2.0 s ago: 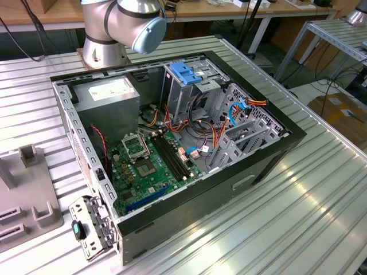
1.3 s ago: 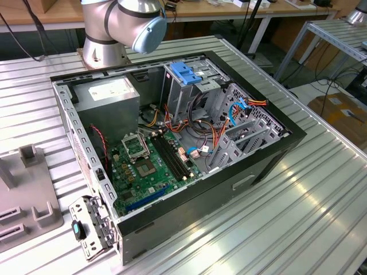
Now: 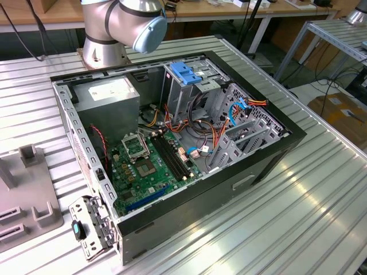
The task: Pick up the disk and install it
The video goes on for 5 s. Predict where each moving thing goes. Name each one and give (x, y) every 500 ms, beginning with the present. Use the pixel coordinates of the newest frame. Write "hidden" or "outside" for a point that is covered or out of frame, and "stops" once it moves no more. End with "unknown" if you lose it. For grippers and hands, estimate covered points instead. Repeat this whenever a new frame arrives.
hard disk in blue caddy: hidden hidden hidden (2, 91) (3, 87) (5, 78) (6, 70) (8, 65) (9, 63) (9, 62) (10, 60)

